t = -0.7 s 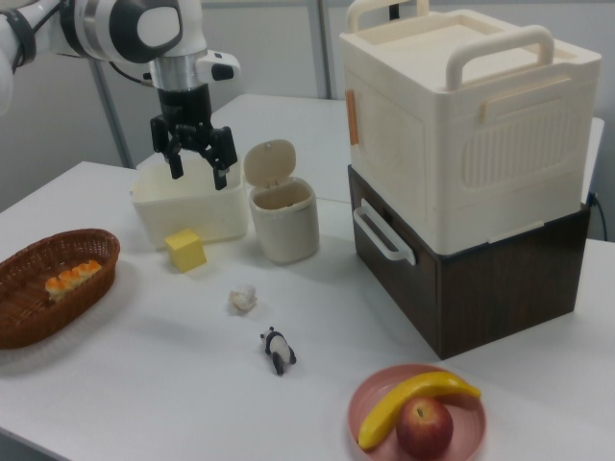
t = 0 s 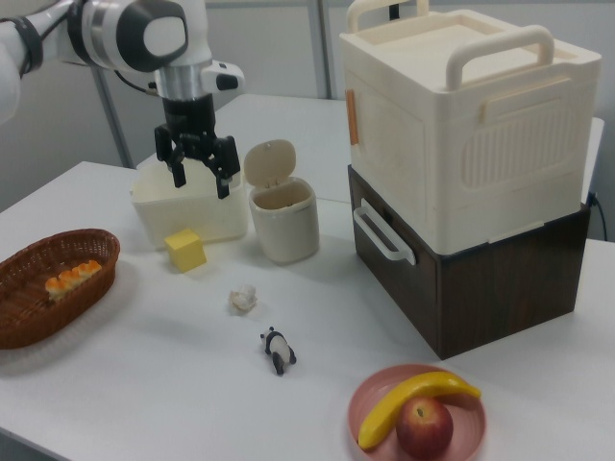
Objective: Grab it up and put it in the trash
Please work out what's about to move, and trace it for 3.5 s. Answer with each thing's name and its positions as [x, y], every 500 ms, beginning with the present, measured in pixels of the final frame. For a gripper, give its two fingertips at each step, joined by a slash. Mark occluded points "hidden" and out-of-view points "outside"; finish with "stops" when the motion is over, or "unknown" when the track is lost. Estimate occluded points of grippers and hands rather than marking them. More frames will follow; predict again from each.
crumpled white paper ball: [243, 299] [243, 299] [243, 299] [247, 286] [262, 237] [278, 189] hidden hidden
gripper: [223, 196]/[183, 187] [249, 238]/[210, 229] [263, 278]/[225, 272] [255, 304]/[225, 302] [253, 244]/[246, 243] [280, 175]/[274, 173] [299, 179]/[268, 170] [266, 193]/[234, 182]

